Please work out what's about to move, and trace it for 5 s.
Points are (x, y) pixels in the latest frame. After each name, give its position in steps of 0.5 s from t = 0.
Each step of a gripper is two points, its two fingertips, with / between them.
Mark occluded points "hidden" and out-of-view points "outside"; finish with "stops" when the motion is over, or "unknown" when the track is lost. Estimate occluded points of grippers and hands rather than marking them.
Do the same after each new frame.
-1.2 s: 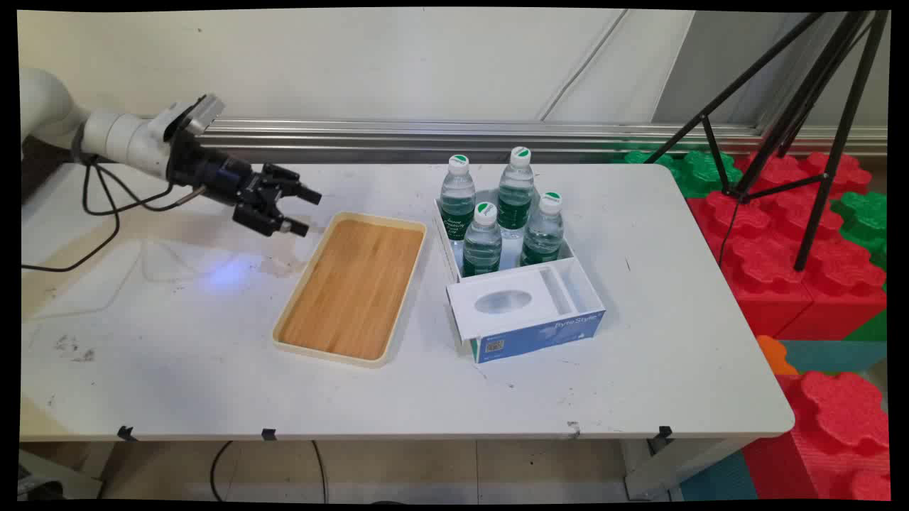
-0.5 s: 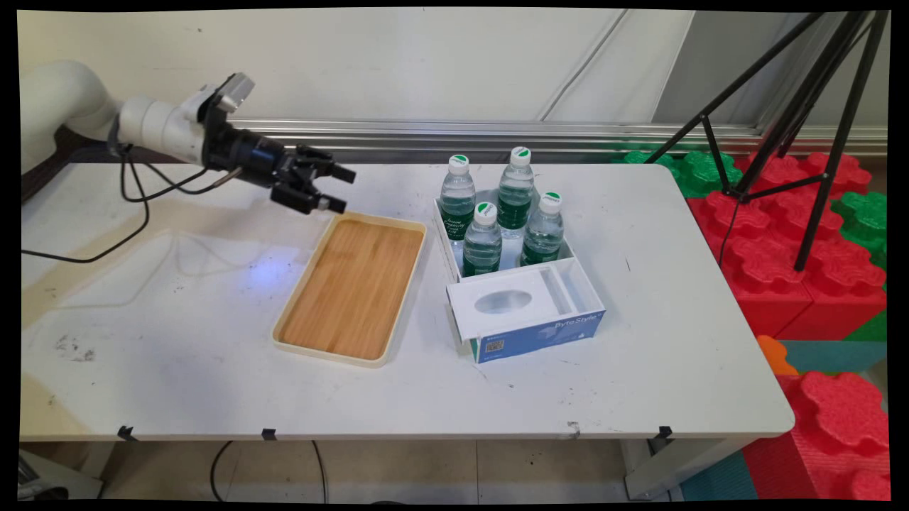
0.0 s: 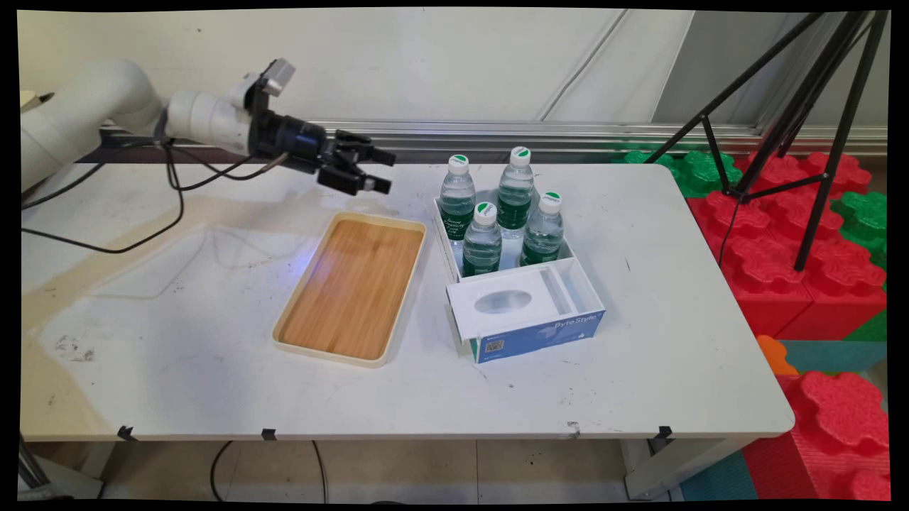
water bottle with green label: (457, 203) (457, 203) (457, 203) (457, 203) (457, 203) (458, 200) (459, 197) (457, 196) (457, 183) (457, 159) (440, 158)
black robot gripper: (389, 187)/(393, 160) (420, 183)/(421, 156) (435, 187)/(435, 159) (449, 191)/(448, 163) (463, 194)/(460, 166) (465, 199)/(462, 171) (466, 202)/(464, 176) (462, 199)/(464, 179) (460, 186)/(462, 166) (462, 162)/(463, 142) (442, 161)/(445, 141)

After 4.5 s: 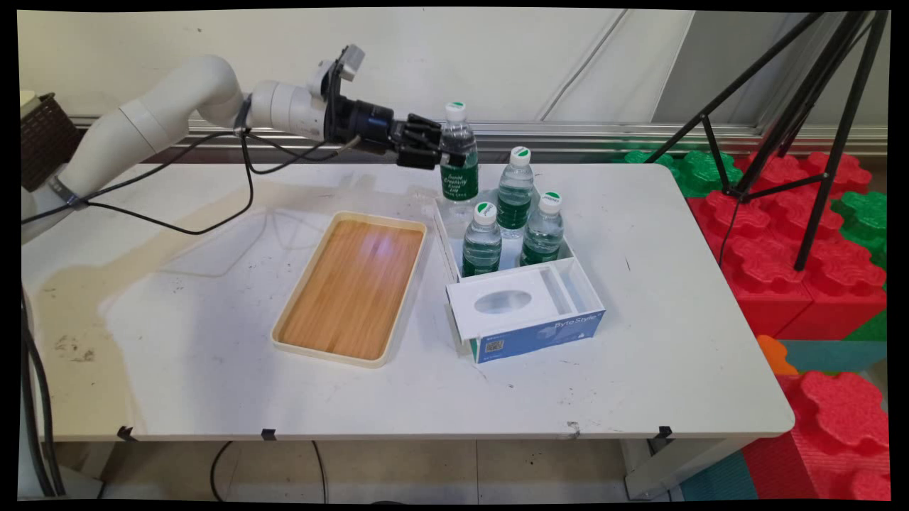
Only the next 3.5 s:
water bottle with green label: (457, 158) (439, 158) (417, 166) (394, 189) (388, 196) stops
black robot gripper: (462, 160)/(463, 141) (441, 161)/(443, 141) (418, 170)/(421, 148) (394, 192)/(399, 170) (389, 199)/(394, 177) (389, 204)/(395, 181) (394, 203)/(399, 181) (398, 202)/(402, 180)

